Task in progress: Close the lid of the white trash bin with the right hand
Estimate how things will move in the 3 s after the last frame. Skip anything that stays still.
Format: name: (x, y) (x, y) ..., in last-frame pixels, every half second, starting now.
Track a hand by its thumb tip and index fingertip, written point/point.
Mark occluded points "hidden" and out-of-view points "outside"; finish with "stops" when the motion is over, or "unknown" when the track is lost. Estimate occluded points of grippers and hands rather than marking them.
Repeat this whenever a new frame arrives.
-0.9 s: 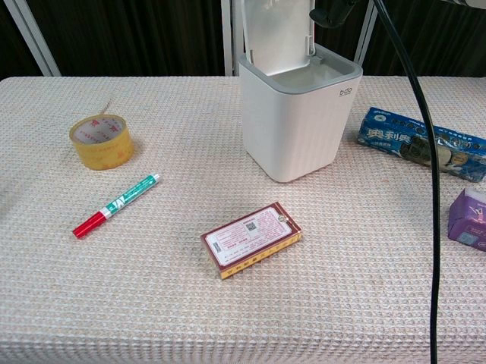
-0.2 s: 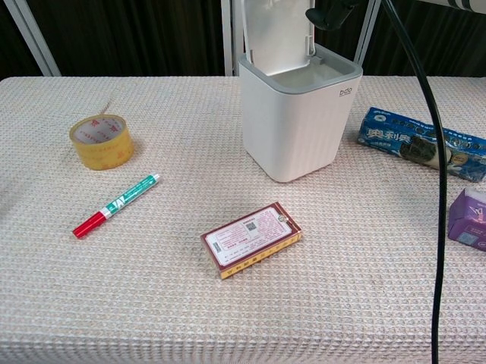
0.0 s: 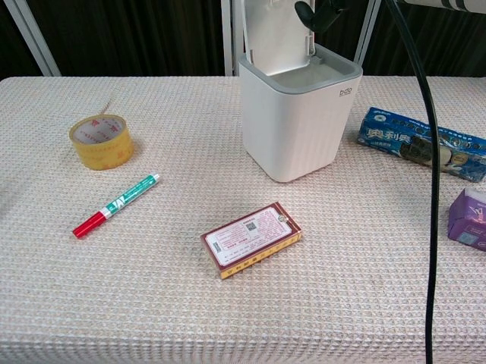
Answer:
white trash bin lid: (279, 27) (283, 29) (296, 33) (305, 56) (303, 64) stops
right robot hand: (298, 5)/(270, 0) (301, 0)/(273, 0) (334, 0)/(305, 0) (361, 24)/(327, 51) (361, 44)/(326, 67) (368, 36)/(323, 36) outside

